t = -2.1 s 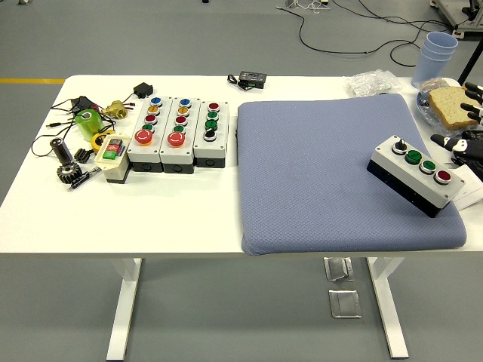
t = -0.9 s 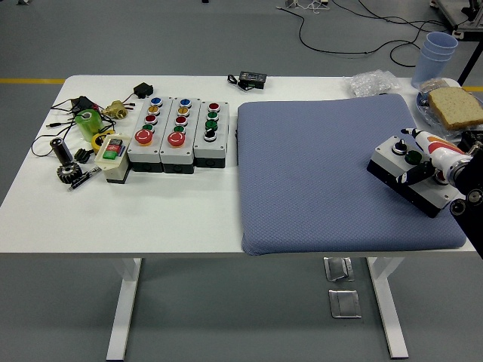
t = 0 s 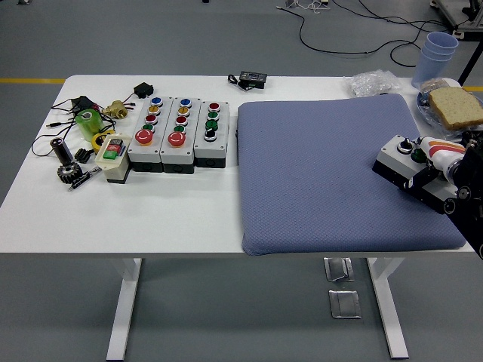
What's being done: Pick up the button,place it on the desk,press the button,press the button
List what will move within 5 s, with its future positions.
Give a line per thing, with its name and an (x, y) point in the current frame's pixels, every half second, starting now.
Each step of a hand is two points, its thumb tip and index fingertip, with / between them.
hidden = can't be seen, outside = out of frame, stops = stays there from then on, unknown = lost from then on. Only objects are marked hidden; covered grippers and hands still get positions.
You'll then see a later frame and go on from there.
grey push-button box: (421, 173) (426, 164) (377, 147) (342, 175) (335, 187) (334, 189) stops
five-fingered robot hand: (404, 186)/(412, 142) (413, 176)/(420, 131) (365, 169)/(363, 114) (339, 197)/(316, 148) (332, 208)/(306, 161) (332, 210)/(304, 164) (328, 212)/(299, 163) (323, 199)/(299, 144) (337, 159)/(326, 106) (365, 176)/(351, 160) (372, 171)/(359, 168)

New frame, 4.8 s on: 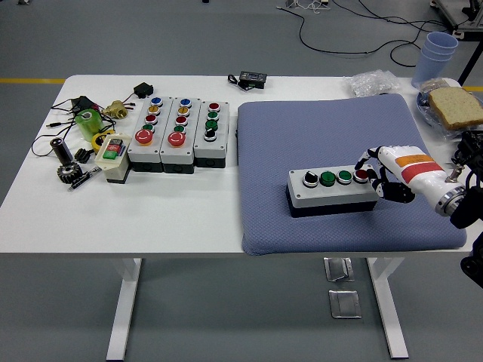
five-fingered robot hand: (368, 171)/(356, 167) (377, 170)/(362, 168) (377, 177)/(364, 173) (371, 171)/(356, 168) (361, 176)/(347, 172) (361, 169)/(346, 166) (368, 162)/(357, 151) (397, 176)/(386, 163) (435, 189)/(412, 190) (438, 189)/(413, 192) (440, 187)/(414, 189)

